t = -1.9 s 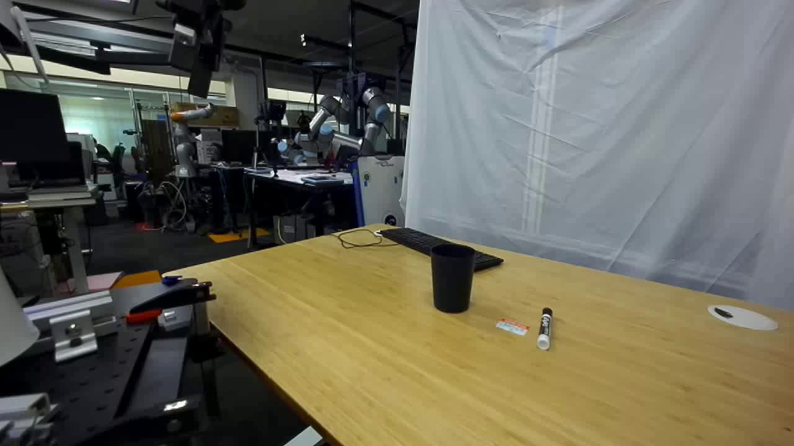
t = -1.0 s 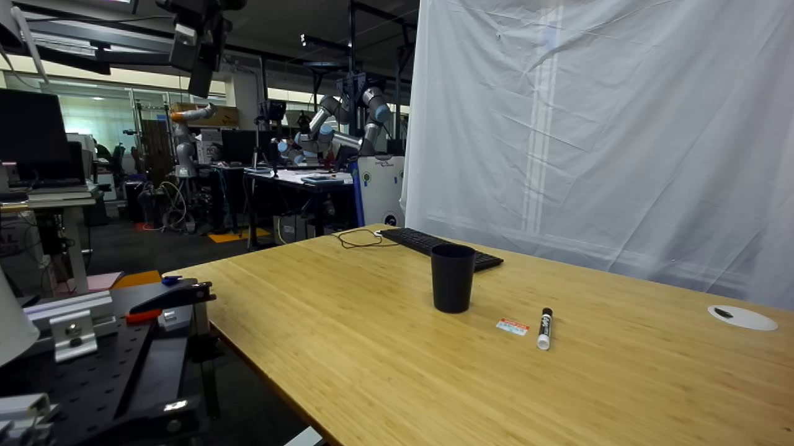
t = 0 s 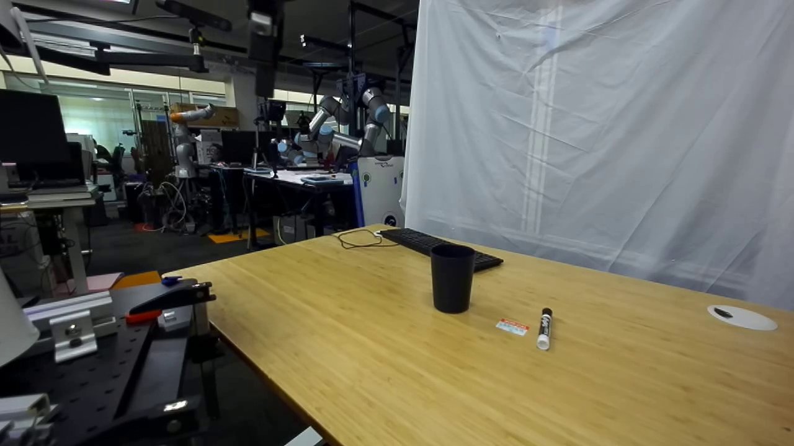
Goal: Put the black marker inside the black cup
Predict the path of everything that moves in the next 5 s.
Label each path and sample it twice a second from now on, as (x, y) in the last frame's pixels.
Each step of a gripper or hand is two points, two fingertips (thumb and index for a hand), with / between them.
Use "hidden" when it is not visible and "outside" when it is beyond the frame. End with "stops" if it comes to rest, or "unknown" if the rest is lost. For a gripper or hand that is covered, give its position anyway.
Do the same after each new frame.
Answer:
gripper: (263, 63)/(264, 94) (361, 83)/(344, 110) (416, 139)/(385, 154) (478, 139)/(436, 154) (479, 140)/(437, 155) (479, 140)/(437, 155) (479, 139)/(437, 155) (531, 156)/(475, 171) (589, 216)/(521, 219) (574, 242)/(511, 237) (578, 279)/(517, 270)

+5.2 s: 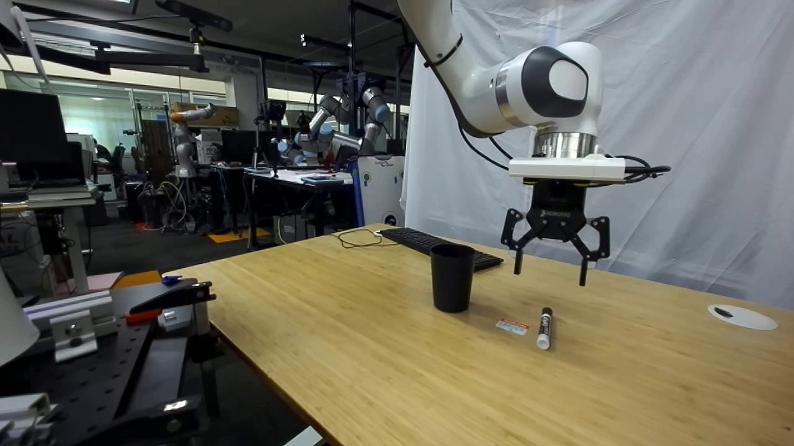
black and white marker: (545, 328) (545, 328) (545, 328) (545, 328) (545, 328) (542, 328) (543, 321) (556, 309) (593, 261) (615, 202) (585, 198)
gripper: (580, 286)/(520, 276) (575, 298)/(519, 287) (574, 320)/(518, 307) (565, 326)/(512, 313) (564, 339)/(511, 324) (552, 343)/(517, 333) (536, 338)/(525, 335) (562, 326)/(550, 324) (594, 277)/(582, 276) (614, 218)/(604, 218) (540, 202)/(538, 203)

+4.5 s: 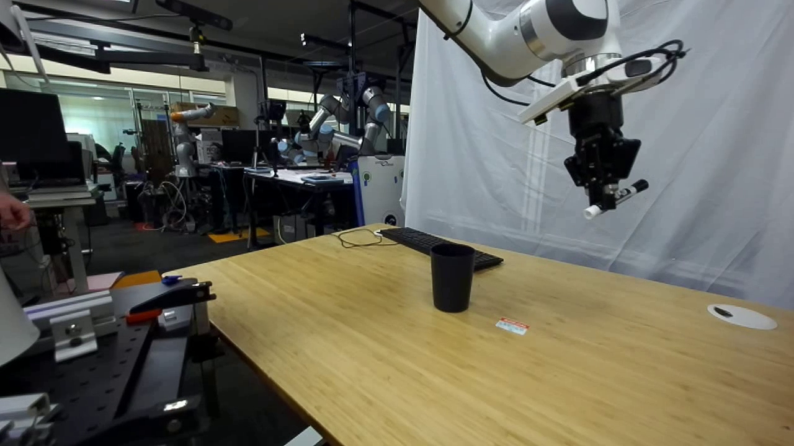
black and white marker: (617, 198) (583, 198) (549, 197) (521, 183) (498, 182) (477, 206) (463, 231) (463, 254) hidden hidden hidden
human hand: (29, 221)/(17, 229) (26, 221)/(13, 230) (23, 221)/(10, 230) (22, 221)/(9, 230) (22, 221)/(8, 230) (19, 221)/(6, 231) (15, 223)/(4, 232) stops
gripper: (611, 213)/(601, 214) (538, 203)/(536, 203) (529, 221)/(531, 221) (509, 198)/(513, 198) (487, 194)/(491, 195) (463, 222)/(467, 222) (450, 246)/(454, 246) (449, 245)/(460, 244) (456, 227)/(476, 227) (494, 213)/(501, 206) (510, 221)/(500, 210)

